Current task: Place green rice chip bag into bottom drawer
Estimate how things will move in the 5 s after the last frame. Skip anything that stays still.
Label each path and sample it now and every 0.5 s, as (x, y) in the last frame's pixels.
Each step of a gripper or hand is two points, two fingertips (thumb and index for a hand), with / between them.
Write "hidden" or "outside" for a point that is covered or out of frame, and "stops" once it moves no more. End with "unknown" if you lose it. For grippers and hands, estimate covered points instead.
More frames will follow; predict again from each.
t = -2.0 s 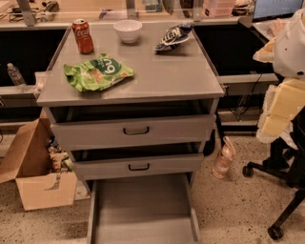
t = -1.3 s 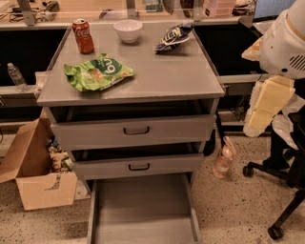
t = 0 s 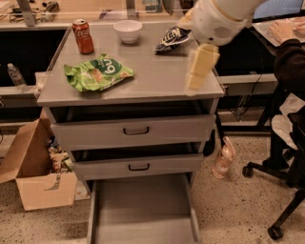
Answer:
green rice chip bag: (97, 73) (97, 73) (97, 73) (97, 73) (97, 73) (98, 73) (99, 72) (101, 72) (108, 60) (119, 48) (132, 49)
robot gripper: (191, 92)/(178, 24) (164, 83)/(148, 20) (144, 82)/(126, 22) (117, 81)/(96, 25) (101, 84)/(79, 32) (94, 89)/(73, 43) (94, 94)/(81, 59) (94, 90)/(85, 61) (98, 75)/(93, 53) (105, 59)/(103, 43) (116, 58)/(116, 41)
human hand on the right: (295, 29)/(293, 20) outside outside (292, 28)/(290, 21) outside outside outside (301, 38)/(301, 29) (301, 37)/(300, 28) (300, 37)/(300, 28) outside

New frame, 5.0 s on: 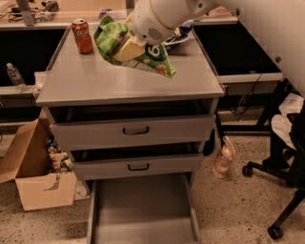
green rice chip bag: (132, 49) (131, 54) (132, 69) (139, 88) (147, 107) (140, 129) (136, 173) (132, 192) (130, 193) (139, 195) (146, 193)
robot gripper: (116, 58)/(116, 41) (114, 62)/(115, 46) (112, 77)/(114, 59) (119, 95)/(121, 77) (125, 113)/(128, 95) (120, 134)/(123, 118) (120, 174)/(122, 162) (118, 192)/(120, 182) (116, 193)/(118, 183) (127, 195)/(129, 186) (137, 192)/(139, 184)

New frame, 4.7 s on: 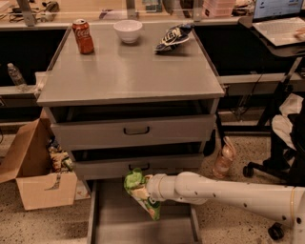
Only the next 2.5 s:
green rice chip bag: (142, 193) (148, 194) (149, 208) (148, 222) (148, 222) (146, 224)
robot gripper: (132, 193)/(134, 184) (139, 192)/(141, 184) (141, 205)/(143, 198) (141, 218)/(142, 211) (139, 219)/(143, 210) (135, 224)/(150, 206)

